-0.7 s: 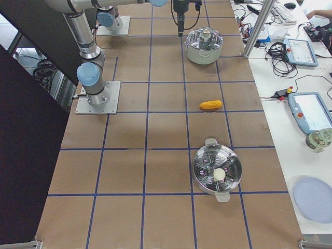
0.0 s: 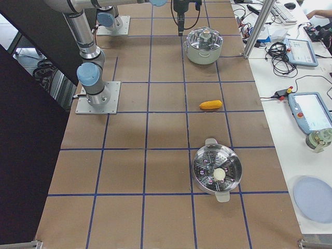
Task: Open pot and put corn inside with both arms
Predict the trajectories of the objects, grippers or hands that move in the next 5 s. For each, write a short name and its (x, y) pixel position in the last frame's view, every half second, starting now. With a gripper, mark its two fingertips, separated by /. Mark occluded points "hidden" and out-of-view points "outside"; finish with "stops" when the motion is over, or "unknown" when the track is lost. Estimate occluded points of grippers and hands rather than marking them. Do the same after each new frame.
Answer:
left gripper: (181, 36)/(181, 33) (181, 36)/(181, 33) (181, 36)/(181, 33) (181, 36)/(181, 33) (181, 36)/(181, 33) (181, 36)/(181, 33) (181, 36)/(181, 33) (181, 37)/(181, 34) (190, 55)/(190, 51) (200, 73)/(200, 68) (209, 93)/(208, 88)
right gripper: outside outside outside (207, 29)/(206, 24) (207, 32)/(206, 27) (207, 35)/(206, 31) (208, 35)/(207, 31) (209, 32)/(209, 30) outside outside outside

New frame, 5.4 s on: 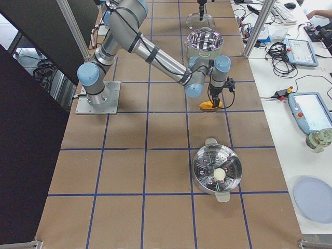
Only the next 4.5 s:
yellow corn cob: (211, 105) (211, 104) (213, 89) (214, 62) (209, 38) (208, 41) (207, 45) (206, 47) stops
left gripper: (215, 107)/(214, 102) (213, 108)/(213, 103) (215, 93)/(214, 88) (215, 67)/(215, 62) (210, 42)/(209, 38) (208, 39)/(208, 35) (207, 38)/(206, 33) (202, 36)/(201, 31) (189, 36)/(189, 31) (177, 35)/(177, 30)

